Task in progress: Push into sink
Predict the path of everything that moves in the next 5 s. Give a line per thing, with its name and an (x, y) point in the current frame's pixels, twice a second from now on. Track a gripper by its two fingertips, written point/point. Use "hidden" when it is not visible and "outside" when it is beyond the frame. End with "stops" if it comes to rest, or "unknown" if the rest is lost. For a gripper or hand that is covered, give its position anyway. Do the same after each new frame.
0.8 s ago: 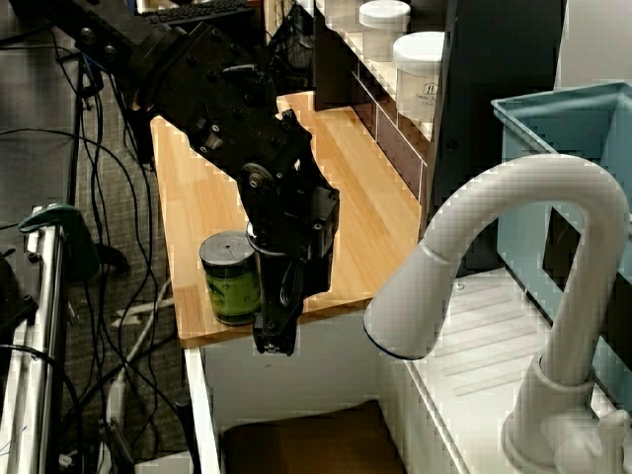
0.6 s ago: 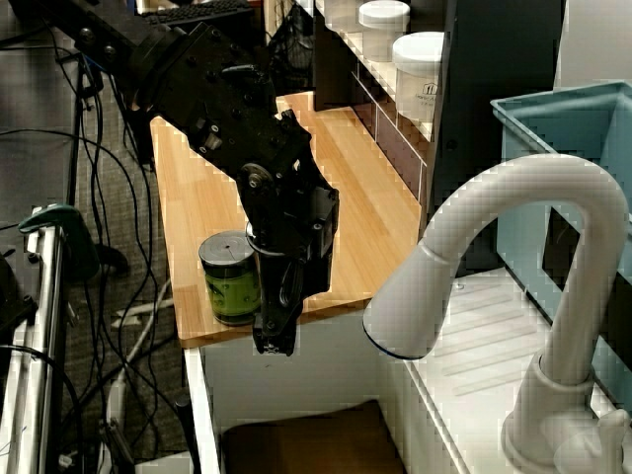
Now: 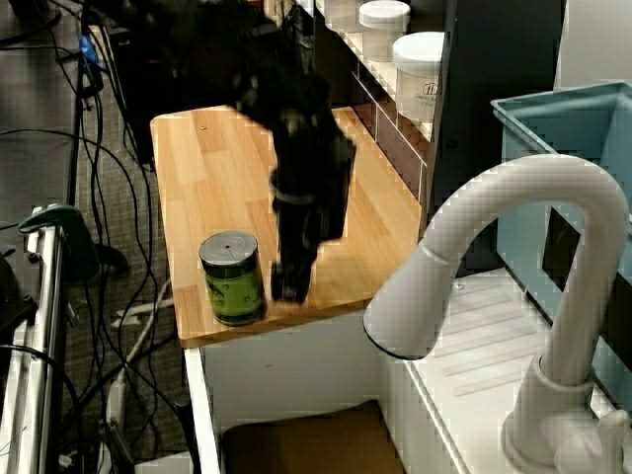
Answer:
green can with dark lid: (232, 277) (232, 277) (232, 277) (232, 277) (232, 277) (232, 277) (237, 289) (318, 405) (369, 461) (381, 472) (381, 472)
black robot gripper: (281, 300)/(294, 301) (275, 232)/(287, 232) (239, 215)/(252, 215) (204, 197)/(216, 197) (168, 180)/(181, 179) (191, 222)/(203, 221) (221, 254)/(233, 254) (251, 313)/(263, 314) (258, 364)/(271, 366) (252, 381)/(266, 383) (250, 382)/(264, 384)

